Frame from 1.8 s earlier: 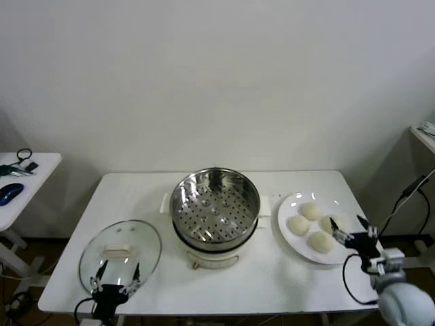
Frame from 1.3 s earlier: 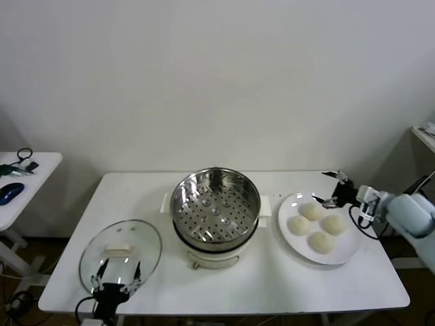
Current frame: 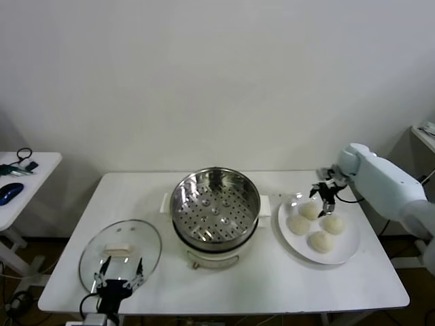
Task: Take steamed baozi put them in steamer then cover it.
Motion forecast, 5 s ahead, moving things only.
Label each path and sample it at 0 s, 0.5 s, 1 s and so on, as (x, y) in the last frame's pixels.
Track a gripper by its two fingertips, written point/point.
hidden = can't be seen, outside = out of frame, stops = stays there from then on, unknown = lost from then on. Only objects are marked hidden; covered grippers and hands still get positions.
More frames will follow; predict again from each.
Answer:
white baozi: (311, 211) (311, 211) (311, 208) (304, 183) (259, 166) (223, 181) (215, 190) stops
robot's right gripper: (310, 199)/(317, 219) (310, 202)/(317, 220) (311, 202)/(316, 217) (297, 165)/(307, 180) (232, 161)/(252, 170) (209, 186)/(228, 190) (208, 191)/(227, 194) (212, 177)/(236, 185) (277, 162)/(294, 182) (301, 195)/(308, 218) (302, 211)/(307, 232)

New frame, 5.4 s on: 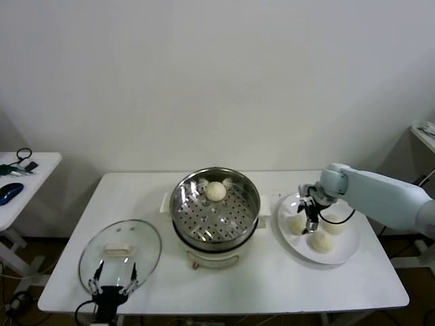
white baozi: (298, 225) (298, 212) (298, 200) (256, 170) (203, 186) (194, 206) (193, 208) stops
robot's right gripper: (300, 214)/(304, 236) (299, 217)/(302, 235) (296, 194)/(301, 211) (239, 159)/(245, 178) (197, 182)/(201, 202) (193, 198)/(196, 219) (193, 195)/(196, 219) (242, 177)/(248, 201) (305, 203)/(311, 228) (323, 220)/(328, 245) (325, 229)/(330, 254)

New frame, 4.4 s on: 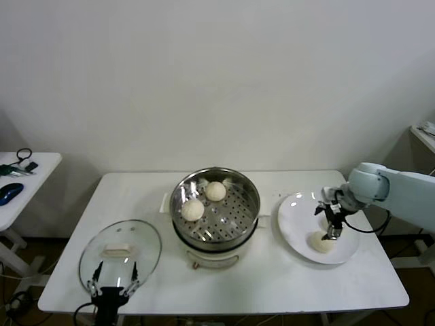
white baozi: (322, 242) (322, 242) (322, 241) (315, 223) (263, 189) (236, 186) (226, 206) (215, 225) (213, 229) stops
robot's left gripper: (102, 260)/(134, 261) (102, 262)/(134, 262) (103, 262)/(135, 262) (103, 261)/(135, 261) (98, 262)/(131, 262) (95, 263)/(128, 262) (92, 265)/(126, 264) (91, 264)/(125, 263) (92, 262)/(125, 261) (94, 260)/(128, 260) (94, 264)/(127, 263)
robot's right gripper: (320, 218)/(326, 242) (326, 228)/(331, 253) (323, 233)/(327, 253) (314, 211)/(320, 230) (260, 161)/(275, 177) (209, 200)/(231, 209) (207, 225)/(229, 231) (202, 218)/(229, 225) (247, 177)/(270, 193) (320, 180)/(334, 202) (338, 207)/(348, 229)

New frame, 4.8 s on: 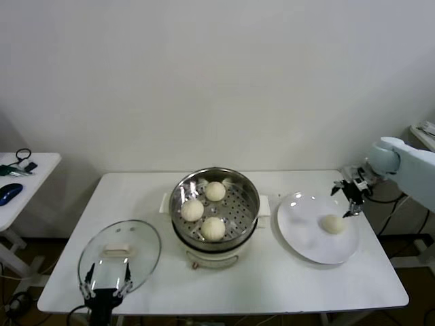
white baozi: (333, 224) (333, 224) (333, 224) (324, 202) (294, 185) (249, 187) (236, 203) (233, 209) stops
robot's left gripper: (94, 263)/(127, 262) (95, 265)/(128, 265) (95, 265)/(128, 265) (97, 264)/(130, 264) (101, 260)/(133, 260) (98, 261)/(131, 261) (97, 261)/(130, 261) (95, 261)/(127, 261) (94, 257)/(127, 258) (97, 248)/(129, 249) (97, 242)/(129, 244)
robot's right gripper: (335, 198)/(346, 220) (336, 211)/(344, 233) (333, 214)/(340, 235) (333, 208)/(338, 226) (289, 168)/(294, 187) (244, 179)/(250, 199) (237, 197)/(243, 217) (232, 196)/(240, 220) (230, 170)/(233, 195) (277, 125)/(263, 145) (331, 147)/(308, 158)

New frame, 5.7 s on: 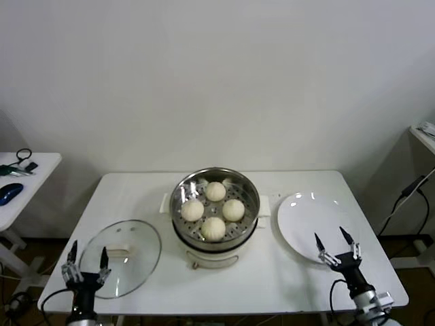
glass lid with cream handle: (120, 259) (120, 259) (120, 258) (120, 257) (120, 257) (115, 248) (111, 225) (121, 205) (156, 197) (188, 196) (198, 200)
robot's left gripper: (75, 241)/(105, 246) (99, 246)/(113, 257) (109, 241)/(118, 253) (108, 237)/(115, 247) (112, 239)/(113, 241) (108, 235)/(109, 236) (96, 207)/(97, 209) (102, 184)/(103, 186) (143, 175)/(144, 176) (182, 175)/(182, 176) (206, 178)/(207, 179)
robot's right gripper: (341, 228)/(315, 234) (341, 242)/(315, 248) (343, 249)/(317, 254) (343, 253)/(316, 259) (340, 254)/(313, 260) (341, 252)/(314, 258) (339, 248)/(312, 255) (336, 244)/(309, 251) (336, 243)/(309, 250) (338, 240)/(310, 246) (339, 240)/(312, 247)

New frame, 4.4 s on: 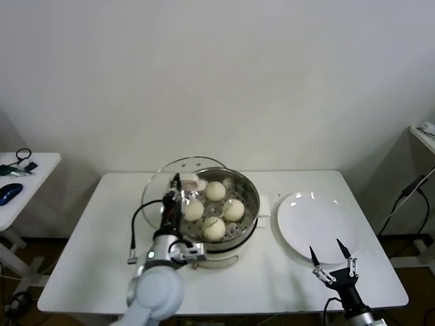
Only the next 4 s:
glass lid with cream handle: (186, 196) (196, 199) (205, 202) (215, 206) stops
robot's left gripper: (175, 174)/(176, 176) (201, 177)/(202, 178) (210, 183)/(210, 184) (210, 184)/(210, 186) (209, 185)/(209, 187) (207, 181)/(210, 194) (184, 174)/(200, 193) (104, 184)/(136, 194) (77, 228)/(109, 229)
robot's right gripper: (338, 240)/(310, 247) (339, 240)/(312, 246) (341, 242)/(314, 248) (342, 242)/(314, 247) (341, 242)/(314, 247) (338, 240)/(310, 247) (340, 240)/(313, 244) (347, 238)/(319, 238) (345, 240)/(318, 239)

